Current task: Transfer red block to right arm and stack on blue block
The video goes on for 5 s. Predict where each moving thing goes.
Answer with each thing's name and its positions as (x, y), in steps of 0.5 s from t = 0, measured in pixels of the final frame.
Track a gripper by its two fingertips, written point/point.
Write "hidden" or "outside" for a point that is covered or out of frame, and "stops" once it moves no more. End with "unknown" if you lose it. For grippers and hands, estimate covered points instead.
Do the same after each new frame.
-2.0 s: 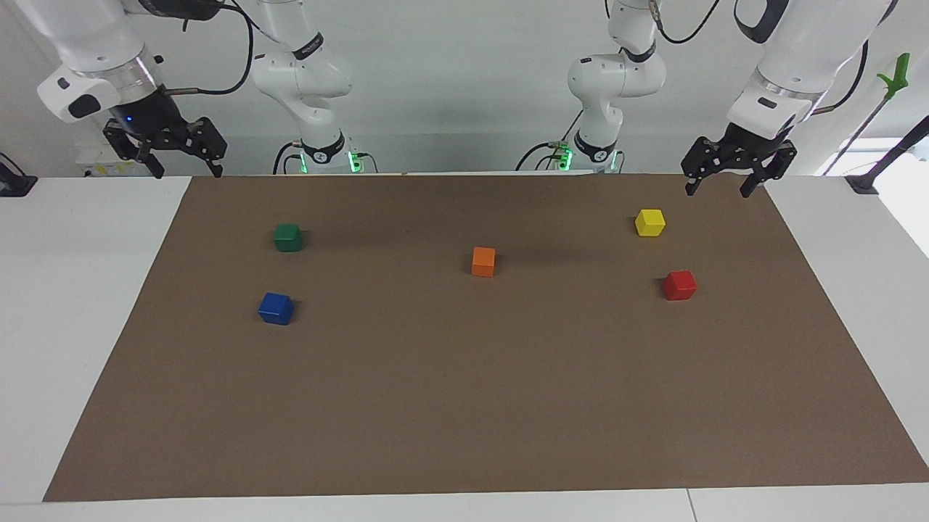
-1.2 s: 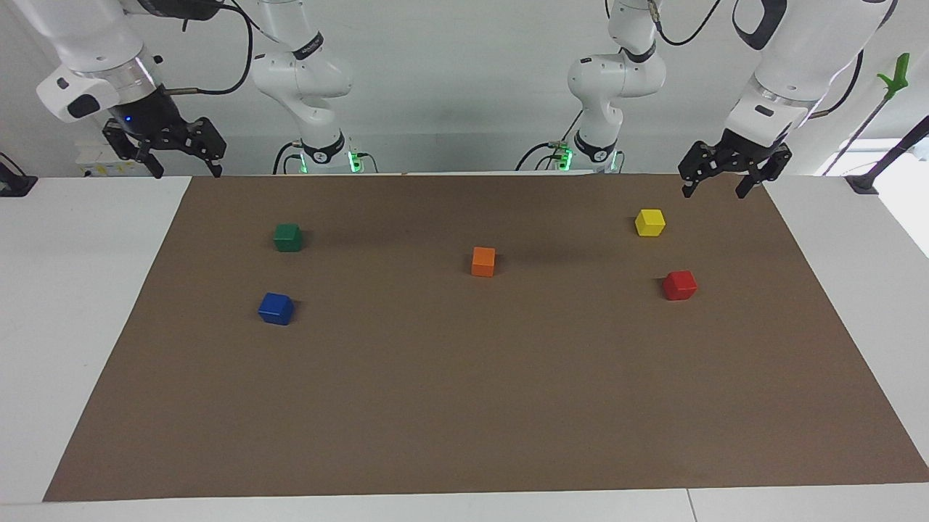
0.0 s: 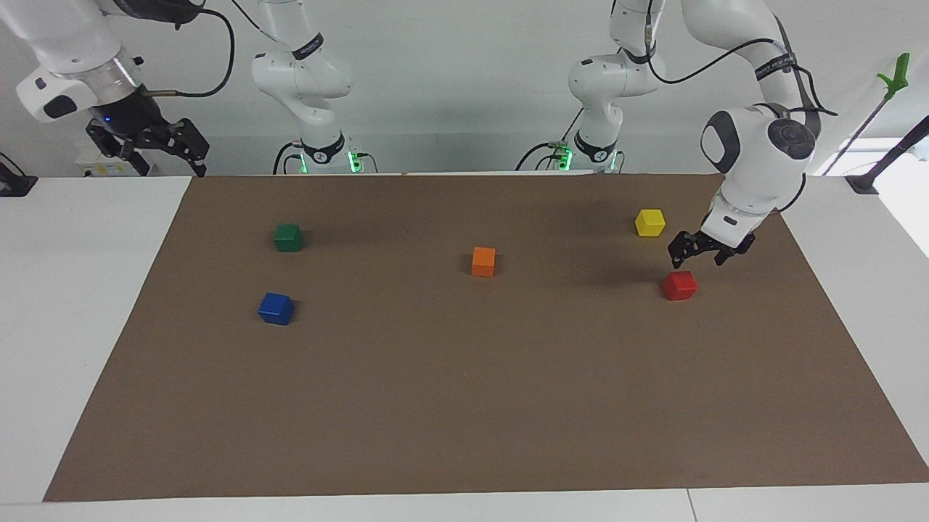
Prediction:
red block: (679, 286) (679, 286) (679, 286) (650, 253) (627, 229) (523, 176) (447, 167) (426, 157) (424, 152) (423, 154) (417, 157)
robot's left gripper: (672, 277)/(710, 273) (666, 285)/(702, 280) (663, 290)/(691, 286) (658, 268)/(676, 264) (583, 213)/(595, 202) (488, 177)/(493, 162) (417, 171)/(417, 155) (420, 167)/(420, 150) (417, 165)/(417, 148) (419, 166)/(419, 149) (450, 188)/(443, 158)
robot's right gripper: (133, 168)/(185, 171) (169, 185)/(222, 184) (238, 210)/(279, 194) (284, 230)/(305, 200) (336, 219)/(335, 181) (381, 188)/(358, 154) (421, 176)/(393, 149) (439, 171)/(408, 146) (441, 168)/(414, 145) (438, 159)/(421, 145) (427, 163)/(411, 149)

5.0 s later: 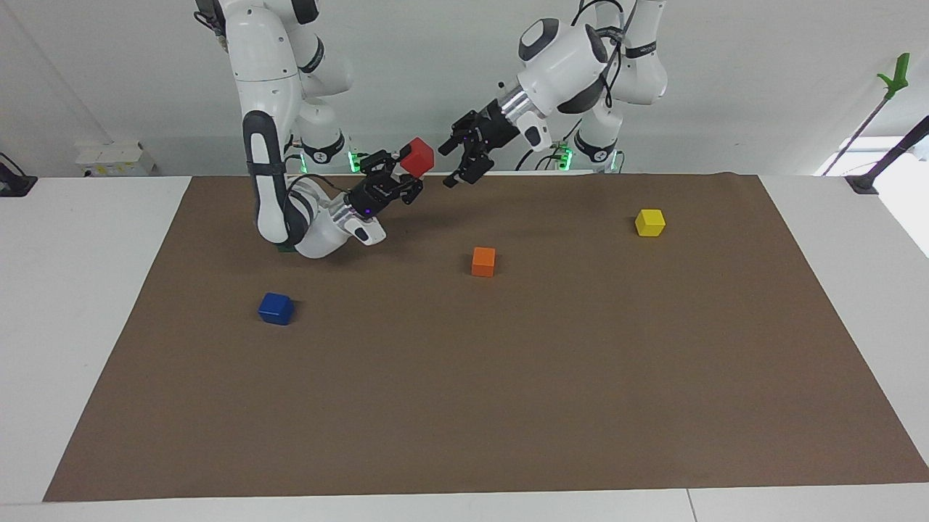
red block: (417, 157) (403, 160) (360, 175) (324, 218) (282, 255) (262, 284) (267, 300) stops
robot's left gripper: (450, 188)/(443, 157) (530, 240)/(523, 211) (614, 256)/(626, 231) (656, 241)/(694, 227) (661, 233)/(704, 224) (666, 225)/(712, 222) (674, 226)/(720, 222) stops
robot's right gripper: (427, 163)/(411, 149) (418, 161)/(402, 146) (371, 181)/(365, 162) (319, 227)/(331, 212) (265, 271)/(288, 263) (249, 287)/(275, 284) (257, 303)/(281, 305) (261, 304)/(284, 306) (259, 306)/(282, 309) (246, 303)/(287, 308) (240, 300)/(281, 305)

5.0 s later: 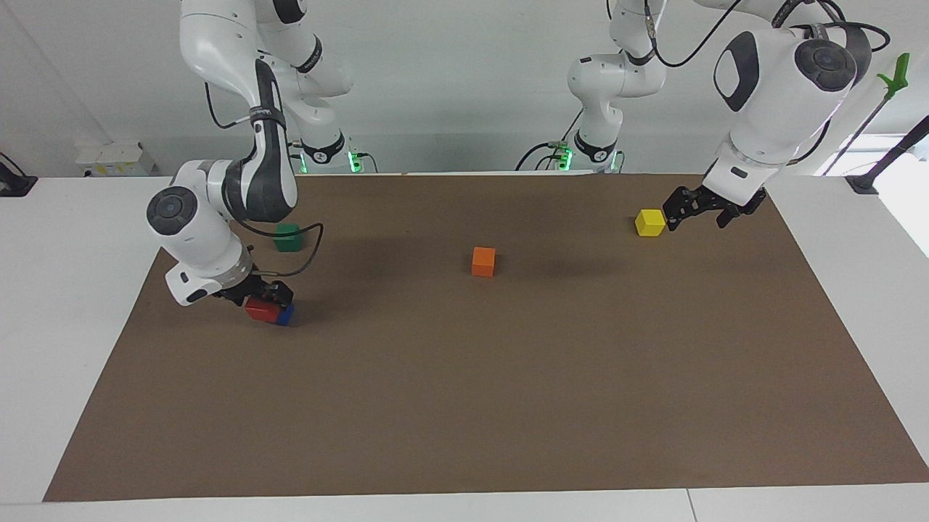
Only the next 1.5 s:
robot's right gripper: (240, 300)/(281, 305) (204, 269)/(253, 273) (175, 202)/(232, 198) (180, 172)/(234, 167)

